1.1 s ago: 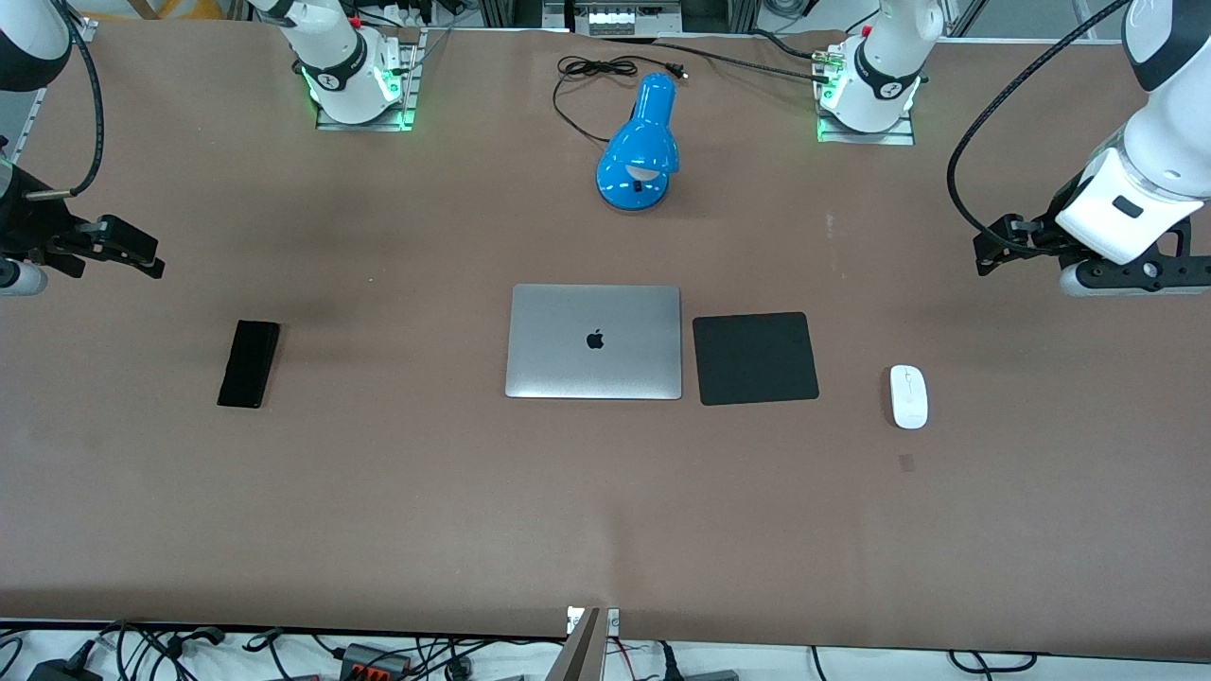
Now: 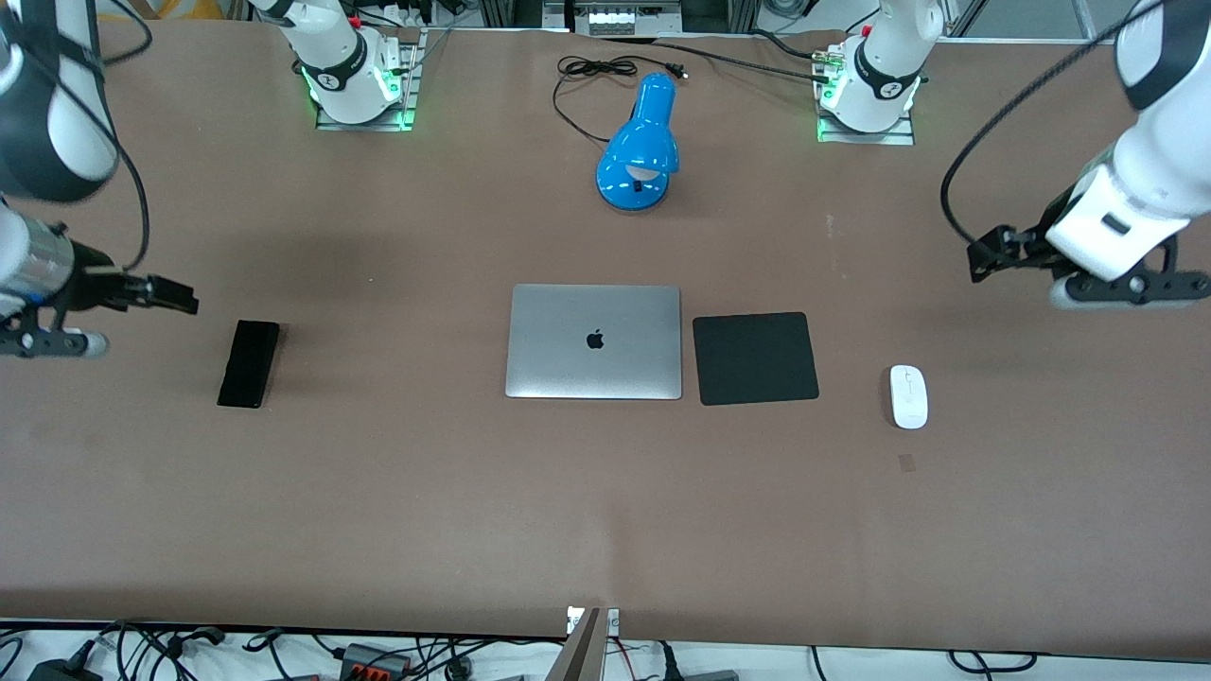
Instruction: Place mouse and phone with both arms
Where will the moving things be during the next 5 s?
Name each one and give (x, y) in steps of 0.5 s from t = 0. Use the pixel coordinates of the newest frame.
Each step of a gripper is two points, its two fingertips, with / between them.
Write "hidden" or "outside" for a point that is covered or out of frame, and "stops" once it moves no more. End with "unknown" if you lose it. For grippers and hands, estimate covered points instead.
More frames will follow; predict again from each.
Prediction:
black phone: (248, 363) (248, 363) (248, 363) (248, 363) (248, 363) (298, 367) (347, 367) (392, 363) (437, 359) (456, 358) (456, 358)
white mouse: (908, 395) (908, 395) (908, 395) (908, 395) (908, 395) (908, 395) (908, 395) hidden hidden hidden (757, 361)
robot's left gripper: (974, 276)/(1049, 274) (932, 372)/(995, 372) (898, 401)/(951, 404) (886, 398)/(937, 402) (887, 398)/(938, 403) (883, 392)/(928, 396) (882, 394)/(915, 398) (758, 361)/(790, 366) (738, 356)/(768, 360) (754, 367)/(804, 365) (896, 379)/(960, 371)
robot's right gripper: (128, 304)/(192, 307) (173, 351)/(228, 355) (213, 367)/(261, 373) (220, 372)/(267, 378) (228, 373)/(268, 378) (246, 372)/(286, 374) (365, 381)/(406, 383) (424, 372)/(463, 374) (431, 371)/(476, 373) (351, 376)/(408, 382) (176, 348)/(240, 356)

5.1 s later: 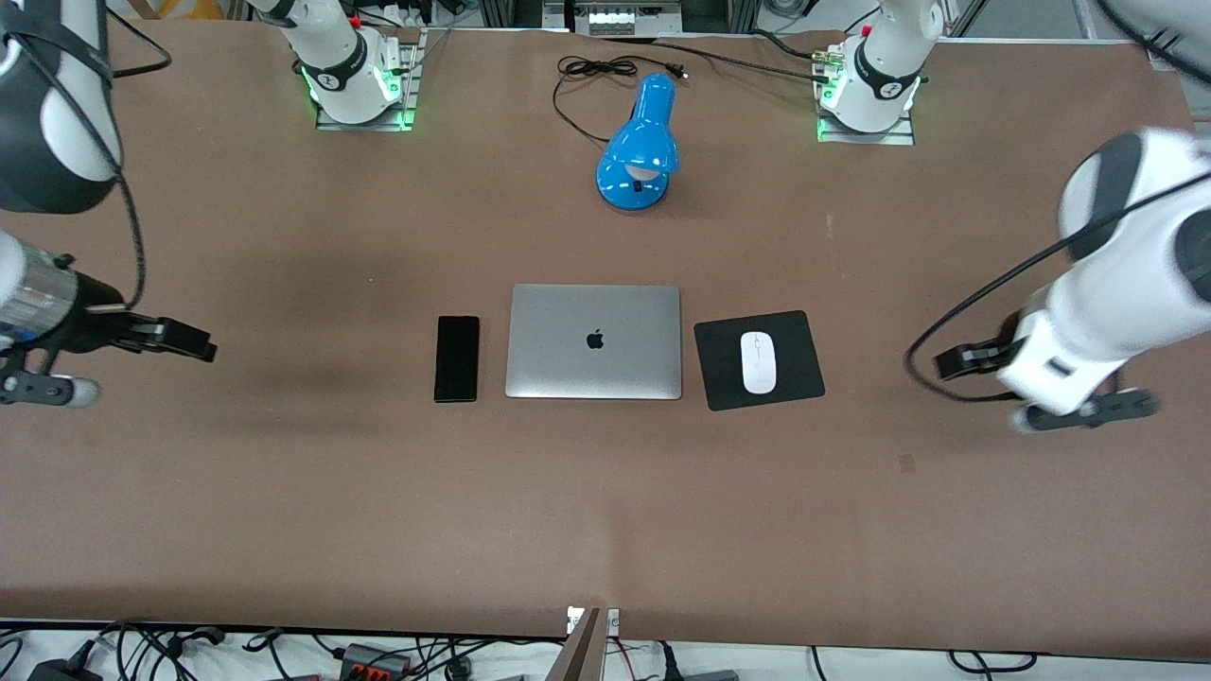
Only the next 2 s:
robot's left gripper: (950, 371)/(1020, 360) (951, 297)/(1026, 291) (953, 289)/(1028, 283) (947, 274)/(1021, 268) (954, 277)/(1028, 272)
robot's right gripper: (142, 346)/(208, 354) (44, 327)/(121, 331) (59, 313)/(135, 316) (79, 271)/(153, 271) (76, 265)/(151, 263)

